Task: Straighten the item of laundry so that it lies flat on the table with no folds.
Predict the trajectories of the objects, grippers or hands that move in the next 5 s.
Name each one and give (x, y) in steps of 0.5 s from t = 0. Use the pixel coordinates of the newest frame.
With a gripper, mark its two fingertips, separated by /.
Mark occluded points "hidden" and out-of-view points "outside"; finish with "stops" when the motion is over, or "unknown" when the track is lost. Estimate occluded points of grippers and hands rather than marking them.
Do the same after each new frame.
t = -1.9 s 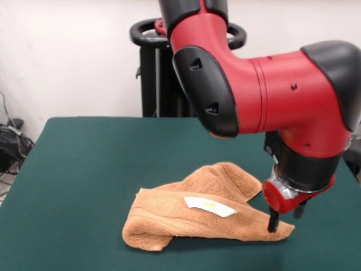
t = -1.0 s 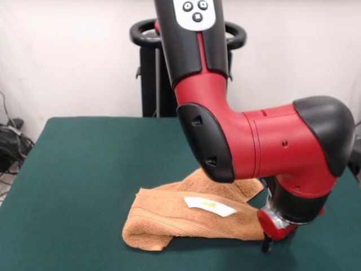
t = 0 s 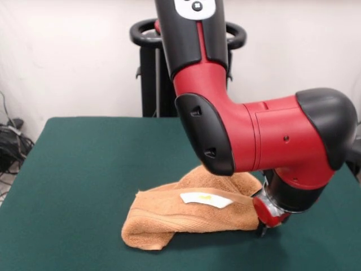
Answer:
orange towel: (199, 206) (197, 206) (195, 205) (194, 205) (191, 204) (185, 202) (177, 197) (169, 189) (144, 174) (76, 155) (63, 146)
gripper: (284, 221)/(268, 231) (278, 220)/(262, 229) (272, 219)/(257, 229) (270, 215)/(254, 225) (262, 214)/(262, 214) (261, 212)/(261, 212) (233, 182)/(233, 182) (190, 147)/(190, 147) (147, 89)/(147, 89) (81, 34)/(81, 34) (52, 13)/(52, 13)

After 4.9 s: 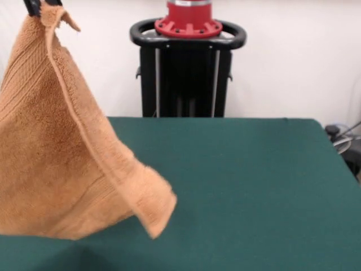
orange towel: (64, 147) (58, 142) (54, 141) (33, 173) (14, 220) hidden (5, 261) (20, 232) (45, 215) (25, 212) (44, 214)
gripper: (55, 15)/(55, 15) (47, 6)/(47, 6) (29, 3)/(29, 3) outside outside outside outside outside (25, 122)/(25, 122) (10, 116)/(10, 116) (47, 119)/(47, 119)

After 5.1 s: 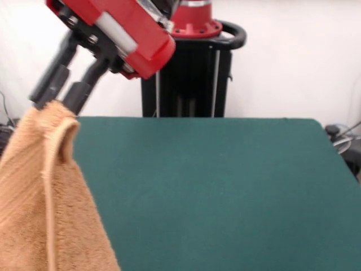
orange towel: (49, 215) (77, 227) (93, 234) (102, 235) (111, 231) (119, 225) (130, 229) (138, 230) (142, 229) (146, 228) (151, 226)
gripper: (58, 122)/(58, 122) (99, 142)/(99, 142) (111, 152)/(111, 152) (123, 156)/(123, 156) (132, 148)/(132, 148) (135, 136)/(135, 136) (157, 149)/(157, 149) (171, 159)/(171, 159) (177, 157)/(177, 157) (188, 156)/(188, 156) (203, 152)/(203, 152)

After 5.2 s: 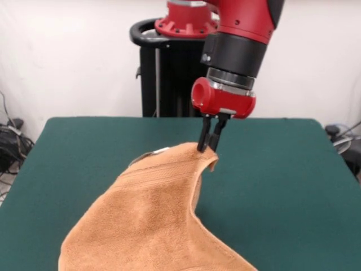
orange towel: (153, 225) (160, 226) (167, 226) (175, 226) (185, 224) (192, 221) (198, 215) (205, 209) (206, 210) (207, 210) (208, 207)
gripper: (206, 151)/(206, 151) (222, 155)/(222, 155) (235, 162)/(235, 162) (242, 166)/(242, 166) (254, 172)/(254, 172) (268, 175)/(268, 175) (266, 154)/(266, 154) (266, 146)/(266, 146) (269, 156)/(269, 156) (270, 160)/(270, 160) (269, 156)/(269, 156)

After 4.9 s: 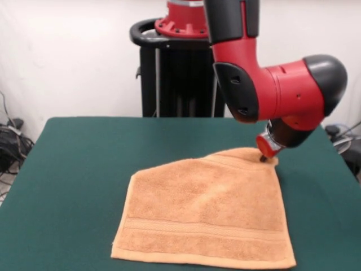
gripper: (269, 157)/(269, 157) (265, 143)/(265, 143) (267, 148)/(263, 150) (271, 146)/(258, 154) (266, 145)/(252, 152) (237, 137)/(218, 142) (201, 161)/(178, 164) (192, 184)/(168, 189) (199, 198)/(173, 204) (223, 206)/(198, 213) (245, 225)/(221, 233)

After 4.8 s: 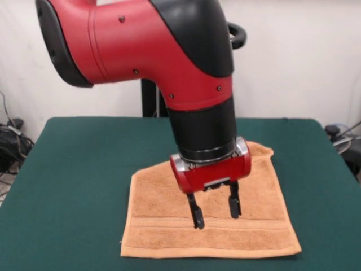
gripper: (236, 216)/(211, 225) (264, 236)/(240, 245) (280, 247)/(256, 256) (274, 252)/(251, 261) (273, 239)/(253, 249) (269, 241)/(249, 250) (266, 241)/(246, 250) (268, 238)/(248, 246) (280, 236)/(260, 245) (295, 244)/(274, 254) (315, 251)/(296, 261)

